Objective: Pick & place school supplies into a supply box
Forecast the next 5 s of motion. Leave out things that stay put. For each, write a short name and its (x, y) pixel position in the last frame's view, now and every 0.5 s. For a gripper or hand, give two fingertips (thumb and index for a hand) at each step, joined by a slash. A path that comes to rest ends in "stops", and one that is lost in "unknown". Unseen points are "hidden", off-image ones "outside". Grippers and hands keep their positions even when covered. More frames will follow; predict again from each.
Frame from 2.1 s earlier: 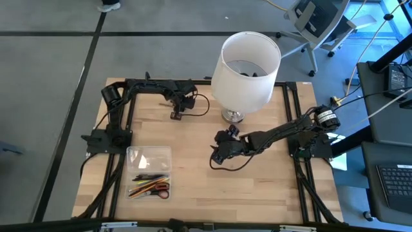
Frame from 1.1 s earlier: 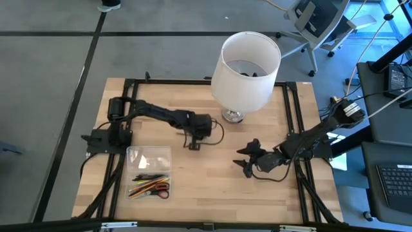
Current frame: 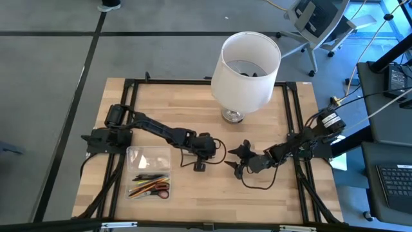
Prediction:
clear plastic supply box: (149, 173) (149, 173) (149, 173) (149, 173) (149, 173) (149, 173) (150, 171) (159, 168) (171, 165) stops
robot's left gripper: (212, 157)/(212, 158) (212, 155)/(212, 155) (209, 157)/(209, 158) (179, 173)/(179, 174) (165, 180)/(165, 180) (161, 176)/(162, 177) (168, 170)/(169, 172) (182, 176)/(182, 177) (192, 172)/(192, 172) (193, 172)/(192, 175) (174, 180)/(174, 184)

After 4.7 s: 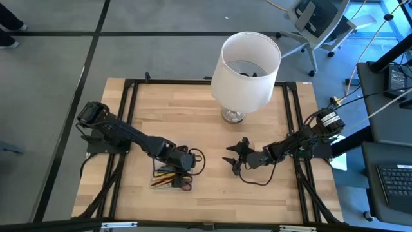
clear plastic supply box: (172, 165) (172, 165) (172, 165) (172, 165) (173, 164) (180, 165) (185, 167) (186, 169) (187, 171) stops
robot's left gripper: (190, 171)/(189, 176) (167, 187)/(167, 191) (164, 186)/(164, 190) (164, 188)/(164, 191) (164, 190)/(164, 192) (170, 188)/(170, 188) (175, 191)/(175, 191) (175, 190)/(175, 190) (178, 186)/(178, 186) (179, 184)/(179, 187) (178, 184)/(177, 190)
robot's right gripper: (223, 158)/(226, 149) (222, 156)/(226, 147) (221, 152)/(225, 144) (221, 152)/(225, 144) (221, 152)/(225, 144) (215, 150)/(219, 140) (214, 149)/(218, 139) (207, 149)/(209, 138) (204, 158)/(205, 147) stops

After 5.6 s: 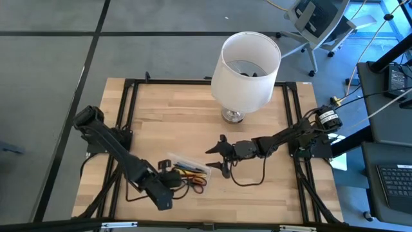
clear plastic supply box: (187, 175) (188, 176) (188, 177) (187, 178) (190, 177) (206, 175) (219, 174) (223, 176) stops
robot's left gripper: (177, 184)/(177, 190) (184, 150)/(186, 155) (185, 155)/(187, 159) (177, 172)/(178, 177) (177, 175)/(178, 179) (197, 170)/(199, 173) (209, 174)/(210, 176) (210, 176)/(211, 177) (213, 195)/(213, 195) (216, 187)/(216, 187) (218, 185)/(218, 185)
robot's right gripper: (206, 165)/(206, 153) (205, 168)/(204, 156) (204, 169)/(204, 157) (205, 168)/(204, 156) (206, 173)/(207, 162) (215, 180)/(216, 168) (216, 177)/(218, 166) stops

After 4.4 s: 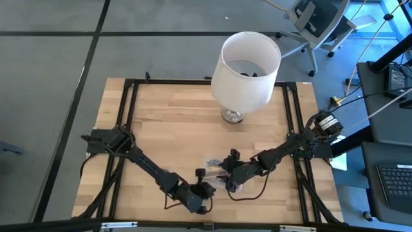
robot's left gripper: (216, 191)/(216, 191) (217, 185)/(217, 185) (220, 180)/(220, 180) (215, 187)/(215, 187) (204, 199)/(204, 200) (206, 182)/(206, 182) (205, 182)/(205, 182) (204, 183)/(204, 183) (203, 186)/(203, 186) stops
robot's right gripper: (219, 176)/(221, 165) (218, 175)/(221, 165) (217, 175)/(220, 165) (216, 176)/(218, 166) (216, 180)/(217, 169) (218, 186)/(217, 174) (218, 186)/(217, 174) (218, 186)/(217, 175) (219, 187)/(217, 176) stops

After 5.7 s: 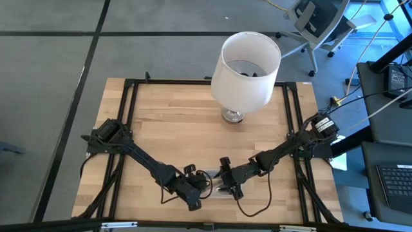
robot's left gripper: (204, 189)/(204, 189) (203, 187)/(203, 187) (197, 169)/(197, 169) (192, 165)/(192, 165) (174, 157)/(174, 157) (162, 141)/(162, 141) (158, 132)/(158, 132) (155, 125)/(155, 125) (160, 128)/(160, 128) (163, 132)/(163, 133) (163, 133)/(163, 133)
robot's right gripper: (220, 190)/(216, 179) (218, 191)/(214, 179) (214, 190)/(212, 177) (217, 189)/(214, 175) (241, 176)/(238, 163) (256, 164)/(252, 151) (263, 149)/(259, 139) (264, 138)/(261, 128) (262, 138)/(260, 128) stops

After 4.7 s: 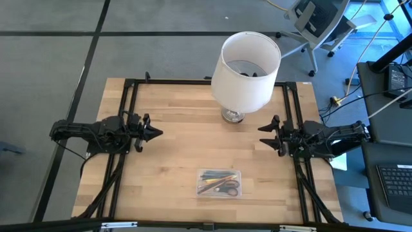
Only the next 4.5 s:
human hand: outside outside outside outside outside outside outside outside (411, 201)/(409, 197) (402, 191)/(395, 186)

